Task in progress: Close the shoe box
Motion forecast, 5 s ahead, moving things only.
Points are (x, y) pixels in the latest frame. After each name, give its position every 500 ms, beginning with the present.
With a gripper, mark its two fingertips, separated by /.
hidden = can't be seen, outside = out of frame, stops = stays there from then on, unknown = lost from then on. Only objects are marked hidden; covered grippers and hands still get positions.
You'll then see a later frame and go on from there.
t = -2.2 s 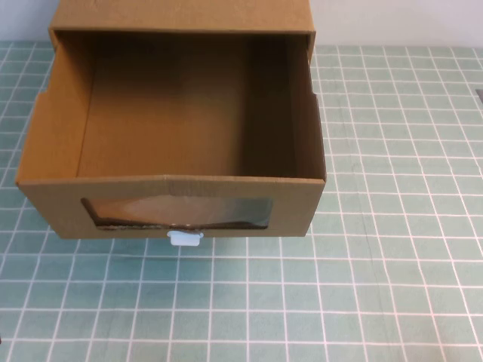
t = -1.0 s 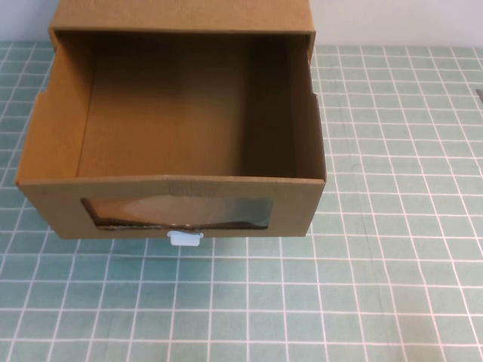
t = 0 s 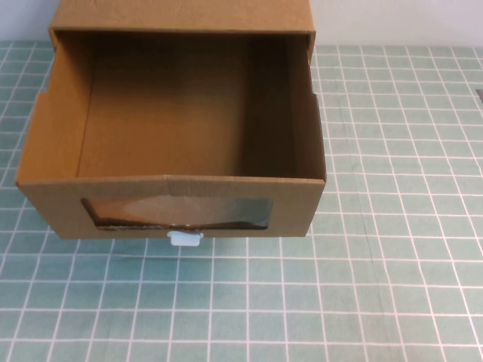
brown cardboard shoe box drawer: (174, 136) (174, 136) (174, 136) (174, 136) (174, 136) (174, 136) (174, 134) (178, 108) (180, 99) (181, 95) (184, 90)
right gripper: outside outside outside outside outside (220, 247)/(224, 234) (174, 217)/(178, 205) (185, 147)/(189, 136) (168, 172)/(172, 161) (166, 178)/(171, 167) (178, 140)/(182, 130)

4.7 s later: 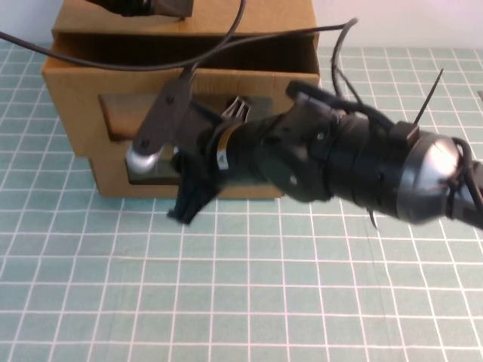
brown cardboard shoe box drawer: (181, 94) (186, 88) (186, 88) (186, 84) (185, 81) stops
right gripper: (174, 161)/(178, 151) (180, 126)/(184, 116) (193, 137)/(197, 126) outside outside outside outside outside outside outside outside

